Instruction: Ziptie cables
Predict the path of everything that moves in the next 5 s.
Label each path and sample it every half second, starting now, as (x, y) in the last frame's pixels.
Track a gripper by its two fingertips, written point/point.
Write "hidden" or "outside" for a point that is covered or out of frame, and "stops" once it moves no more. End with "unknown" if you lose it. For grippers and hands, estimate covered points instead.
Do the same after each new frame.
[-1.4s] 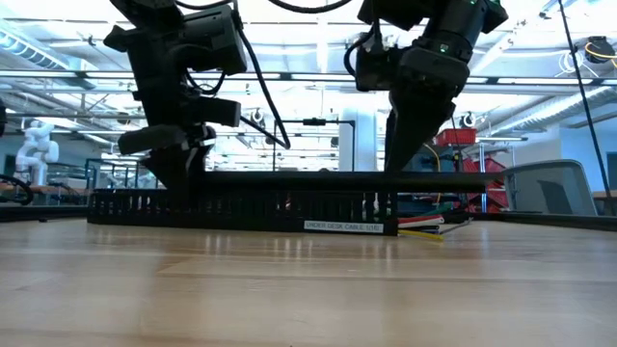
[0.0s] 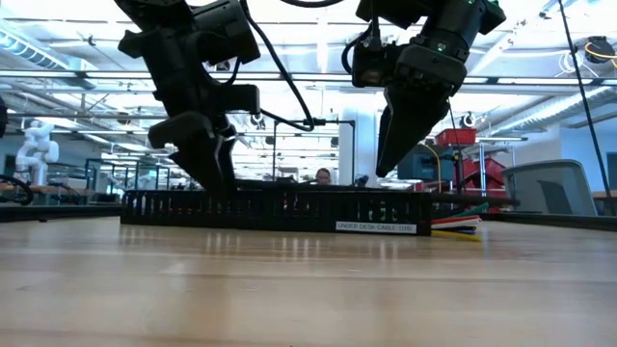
black slotted cable raceway: (275, 211) (274, 211) (273, 211) (273, 211) (273, 211) (273, 211) (273, 211) (276, 211) (281, 211) (257, 211) (243, 210)
long black raceway cover: (364, 196) (362, 195) (360, 194) (359, 194) (359, 194) (359, 194) (359, 194) (362, 195) (367, 195) (349, 191) (342, 189)
bundle of colored cables: (318, 216) (317, 216) (317, 216) (316, 216) (316, 216) (316, 216) (316, 216) (318, 216) (325, 216) (304, 215) (293, 215)
robot's left gripper: (232, 193)/(224, 200) (230, 192)/(216, 203) (251, 134)/(250, 145) (264, 35)/(269, 29) (221, 137)/(217, 119) (184, 164)/(175, 147) (181, 197)/(172, 195) (191, 199)/(184, 196) (197, 212)/(191, 210) (171, 221)/(163, 217) (137, 244)/(123, 244)
robot's right gripper: (382, 167)/(380, 173) (382, 168)/(381, 173) (382, 161)/(380, 168) (416, 97)/(415, 105) (386, 64)/(394, 69) (388, 74)/(399, 79) (394, 81)/(402, 82) (394, 81)/(402, 82) (394, 81)/(402, 82) (396, 81)/(405, 87) (433, 168)/(437, 173)

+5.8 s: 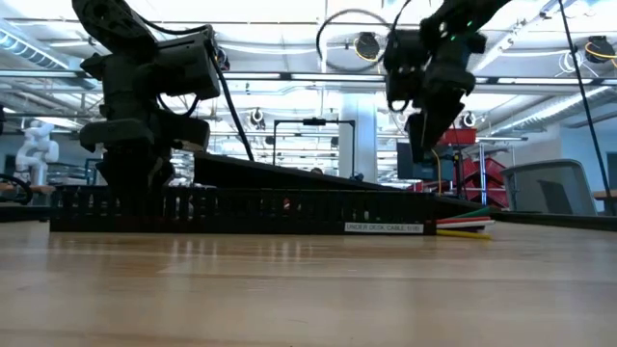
black slotted cable raceway: (243, 210) (246, 210) (247, 210) (248, 210) (248, 210) (248, 210) (250, 211) (269, 211) (282, 211) stops
long black raceway cover: (344, 188) (346, 188) (347, 188) (348, 187) (350, 187) (354, 185) (368, 168) (382, 164) (392, 153) (414, 149) (440, 169)
bundle of colored cables: (295, 215) (298, 215) (299, 215) (300, 215) (300, 215) (300, 215) (302, 215) (319, 215) (331, 216) stops
robot's left gripper: (144, 244)/(134, 244) (149, 240)/(141, 240) (151, 240)/(143, 240) (152, 240)/(143, 239) (152, 240)/(143, 239) (152, 239)/(144, 239) (156, 238)/(145, 238) (205, 185)/(205, 183) (225, 156)/(225, 154) (225, 155)/(228, 153) (250, 131)/(253, 123)
robot's right gripper: (424, 151)/(416, 161) (438, 187)/(423, 199) (435, 189)/(413, 202) (447, 212)/(422, 227) (446, 211)/(427, 225) (453, 208)/(433, 221) (447, 180)/(431, 191) (469, 170)/(453, 179) (473, 166)/(456, 172) (494, 157)/(481, 156) (523, 196)/(503, 188)

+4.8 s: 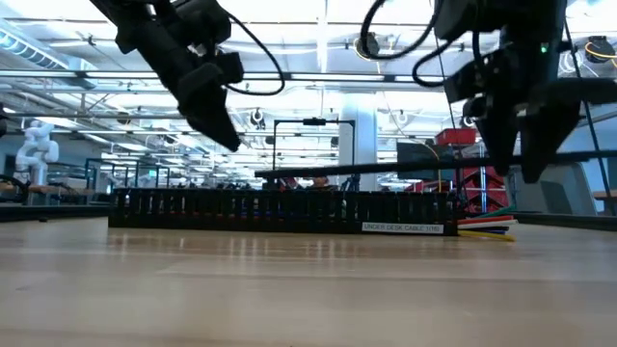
long black raceway cover: (442, 165) (439, 176) (436, 186) (432, 192) (429, 190) (426, 189) (426, 188) (430, 189) (434, 190) stops
robot's left gripper: (236, 149)/(238, 144) (260, 115)/(264, 107) (264, 111)/(268, 101) (265, 110)/(268, 100) (264, 110)/(268, 101) (264, 110)/(268, 101) (264, 112)/(269, 102) (266, 160)/(268, 149) (281, 151)/(281, 139) (291, 160)/(291, 159) (292, 178)/(292, 178)
robot's right gripper: (523, 179)/(502, 173) (515, 207)/(497, 198) (513, 217)/(495, 207) (504, 214)/(485, 205) (506, 205)/(487, 199) (507, 219)/(486, 210) (508, 220)/(487, 211) (510, 220)/(492, 212) (516, 221)/(496, 213) stops

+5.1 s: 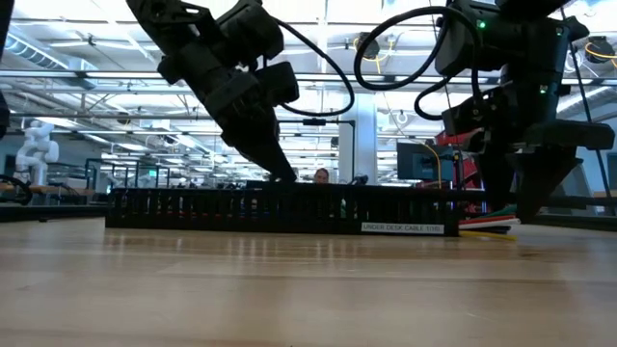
robot's left gripper: (292, 180)/(292, 180) (294, 189)/(294, 189) (294, 189)/(294, 189) (296, 188)/(296, 188) (297, 188)/(297, 188) (297, 188)/(297, 188) (299, 176)/(299, 176) (319, 111)/(319, 110) (205, 110)/(202, 104) (210, 162)/(193, 137) (201, 200)/(189, 184)
robot's right gripper: (517, 220)/(497, 212) (519, 213)/(497, 206) (519, 213)/(495, 205) (533, 213)/(506, 210) (540, 212)/(498, 204) (479, 159)/(450, 155) (460, 142)/(436, 142) (450, 141)/(428, 140) (451, 149)/(437, 153) stops

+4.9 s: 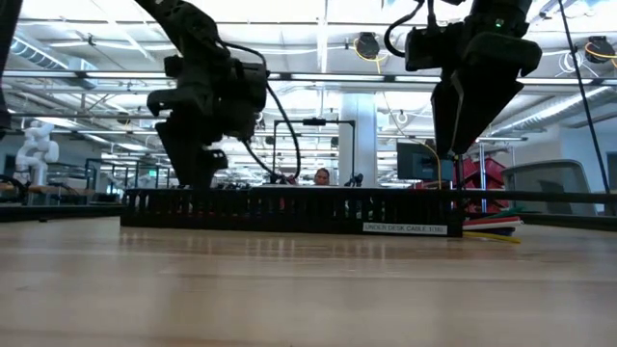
black slotted cable raceway: (291, 211) (281, 211) (280, 211) (271, 211) (275, 211) (280, 211) (284, 211) stops
long black raceway cover: (437, 195) (435, 195) (434, 195) (429, 195) (431, 195) (432, 195) (428, 195) (421, 196) stops
bundle of colored cables: (339, 216) (332, 216) (330, 216) (321, 216) (324, 216) (328, 216) stops
robot's left gripper: (199, 198)/(186, 181) (186, 214)/(170, 205) (191, 163)/(178, 151) (166, 202)/(148, 199) (173, 226)/(155, 229) (183, 222)/(170, 228) (185, 222)/(173, 227) (197, 218)/(192, 220) (196, 217)/(194, 219) (200, 216)/(187, 222) (202, 215)/(189, 221)
robot's right gripper: (454, 151)/(441, 154) (461, 154)/(446, 156) (459, 155)/(443, 155) (456, 155)/(441, 155) (461, 157)/(445, 155) (476, 160)/(455, 159) (441, 149)/(439, 152) (397, 133)/(397, 133) (378, 162)/(378, 162) (366, 161)/(366, 161) (367, 170)/(367, 170)

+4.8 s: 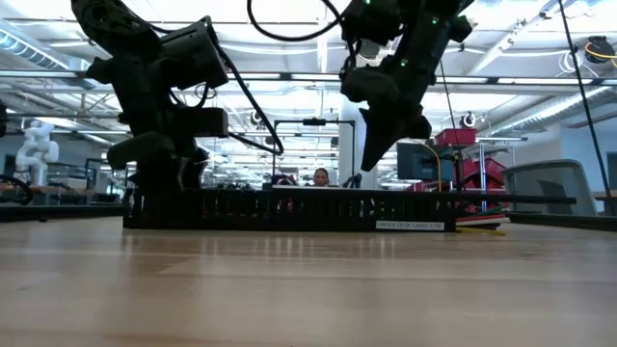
black slotted cable raceway: (288, 210) (287, 210) (285, 210) (279, 210) (275, 210) stops
long black raceway cover: (419, 197) (418, 196) (417, 196) (414, 196) (412, 196) (414, 196) (415, 196) (413, 196) (411, 196) (410, 196) (404, 196)
bundle of colored cables: (333, 215) (331, 215) (330, 215) (323, 215) (319, 215) stops
robot's left gripper: (202, 215)/(189, 221) (202, 215)/(190, 221) (210, 211)/(200, 216) (210, 211)/(201, 216) (210, 211)/(201, 216) (209, 211)/(201, 216) (200, 216)/(189, 220) (189, 238)/(176, 242) stops
robot's right gripper: (366, 168)/(366, 168) (365, 175)/(365, 175) (362, 191)/(362, 191) (353, 191)/(353, 191) (322, 161)/(322, 161) (372, 187)/(372, 187) (373, 187)/(373, 187) (366, 182)/(366, 182) (388, 182)/(388, 182) (388, 182)/(388, 182) (366, 196)/(366, 196)

